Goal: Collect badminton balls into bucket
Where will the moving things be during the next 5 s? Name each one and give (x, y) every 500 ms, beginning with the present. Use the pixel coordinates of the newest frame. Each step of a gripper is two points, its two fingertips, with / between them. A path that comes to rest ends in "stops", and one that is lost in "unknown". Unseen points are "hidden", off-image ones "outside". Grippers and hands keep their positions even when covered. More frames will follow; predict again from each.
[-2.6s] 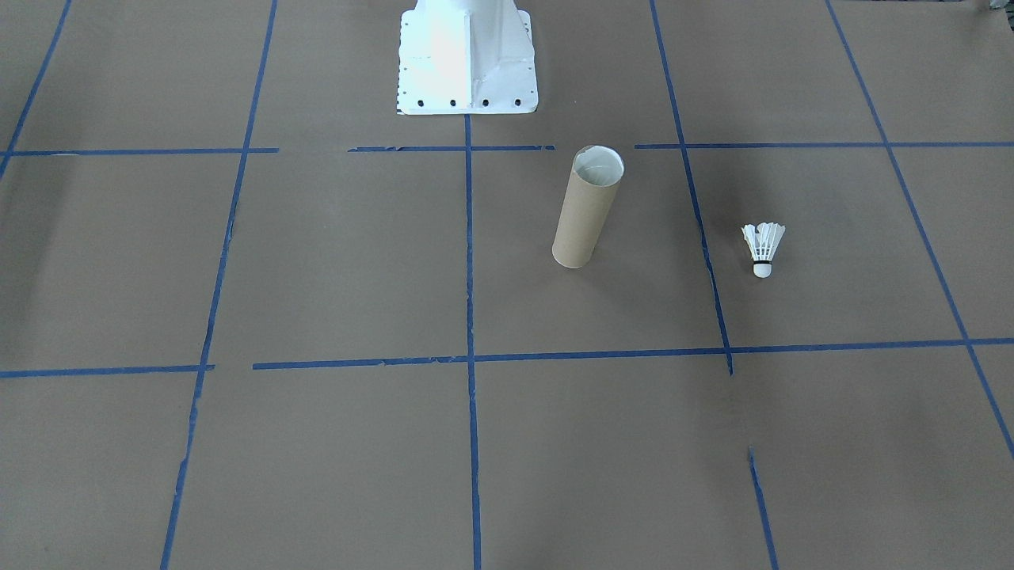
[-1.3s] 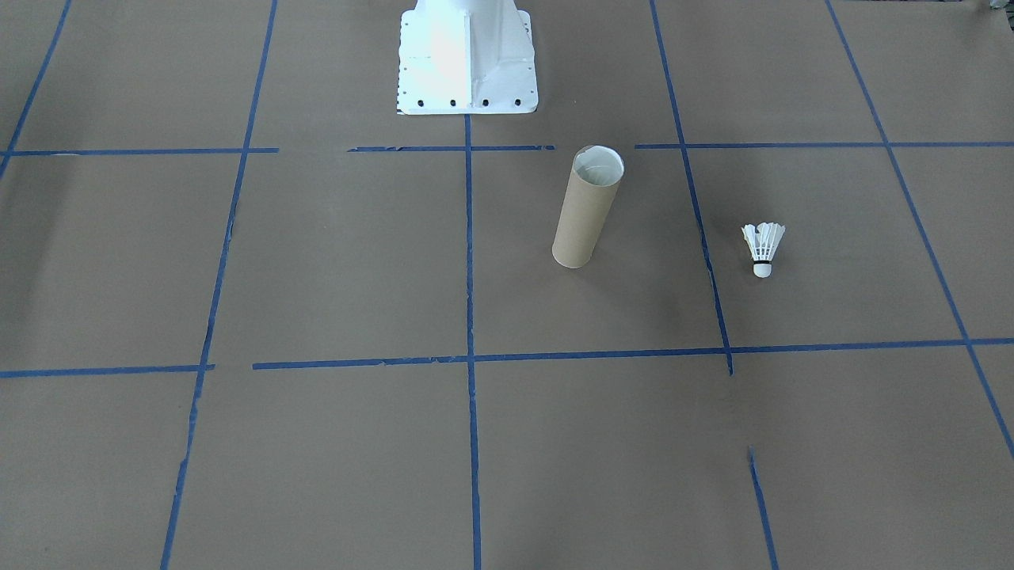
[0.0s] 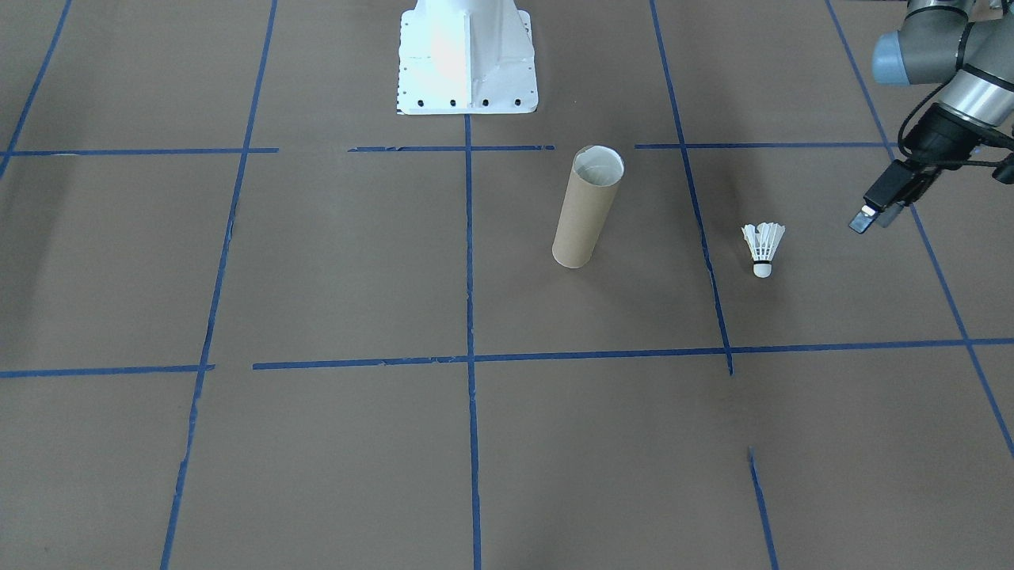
white feather shuttlecock: (764, 247) (764, 247) (764, 247) (764, 247) (763, 247) (764, 245) (770, 239) (776, 232) (785, 212) (794, 193) (779, 171)
black robot gripper: (856, 231)/(881, 225) (806, 228)/(821, 226) (769, 228)/(777, 229) (766, 234)/(773, 236) (765, 234)/(771, 237) (767, 229)/(772, 232) (772, 224)/(777, 227) (777, 217)/(782, 220) (783, 194)/(787, 197) (788, 171)/(793, 175) (769, 149)/(773, 152)

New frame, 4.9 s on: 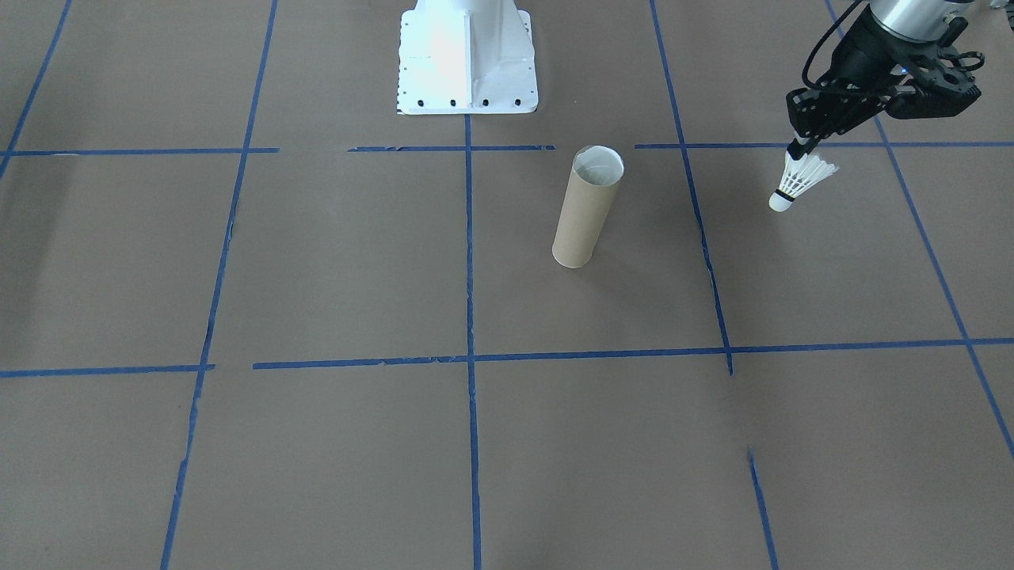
white feather shuttlecock: (800, 179) (726, 151) (667, 133) (643, 139) (619, 146) (608, 158) (597, 169) stops
black robot gripper: (792, 155)/(797, 158) (709, 134)/(714, 135) (643, 121)/(648, 121) (621, 128)/(626, 128) (599, 135)/(604, 135) (594, 146)/(599, 145) (589, 158)/(594, 155) (740, 198)/(747, 195) (892, 237)/(900, 234) (978, 260)/(987, 256) outside

